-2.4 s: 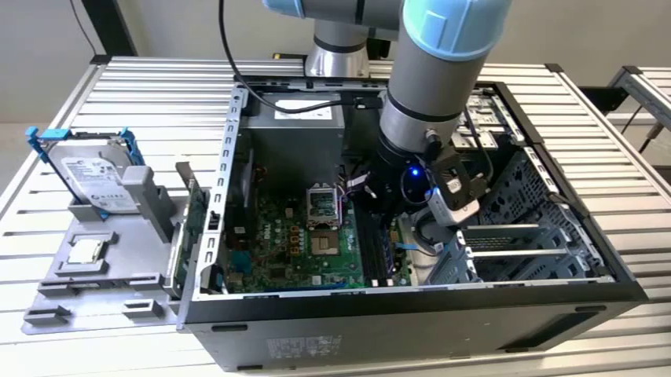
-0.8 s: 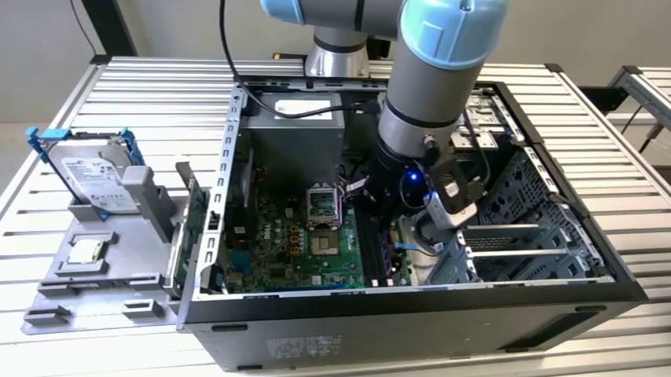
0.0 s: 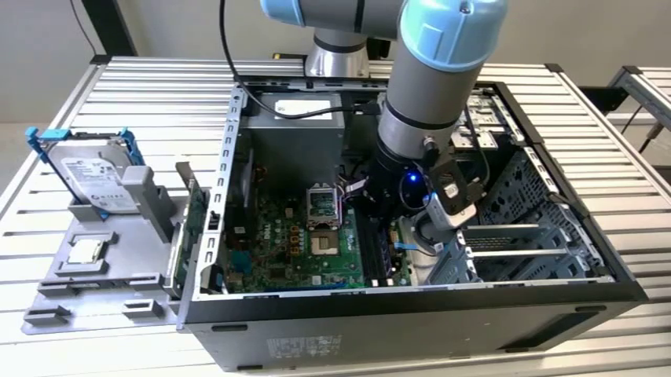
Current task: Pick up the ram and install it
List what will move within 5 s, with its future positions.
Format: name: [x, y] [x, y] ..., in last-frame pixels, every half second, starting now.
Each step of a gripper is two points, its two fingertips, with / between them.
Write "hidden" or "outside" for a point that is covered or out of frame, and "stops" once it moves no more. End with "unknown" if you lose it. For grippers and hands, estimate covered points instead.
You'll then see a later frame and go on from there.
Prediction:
black robot gripper: [379, 232]/[386, 232] [375, 232]/[390, 232] [377, 222]/[394, 222] [380, 216]/[395, 216] [384, 216]/[391, 216] stops

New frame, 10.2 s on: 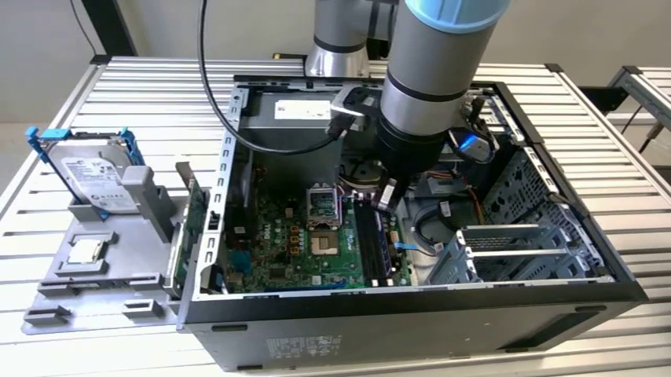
black robot gripper: [389, 216]/[391, 213] [390, 216]/[392, 213] [392, 216]/[393, 213] [393, 217]/[394, 213] [395, 218]/[395, 214] [396, 219]/[396, 215] [396, 220]/[396, 216] [396, 221]/[396, 217] [395, 223]/[395, 219] [396, 226]/[396, 222] [396, 229]/[396, 225]

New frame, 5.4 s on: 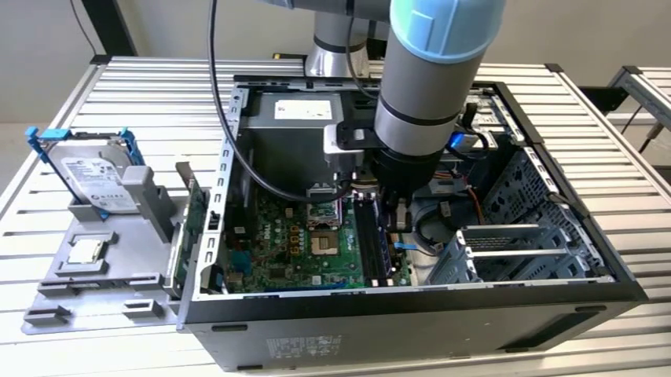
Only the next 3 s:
black robot gripper: [396, 231]/[396, 227] [395, 232]/[395, 228] [395, 233]/[395, 229] [396, 229]/[396, 225] [401, 218]/[401, 214] [403, 209]/[403, 204] [405, 203]/[405, 199]

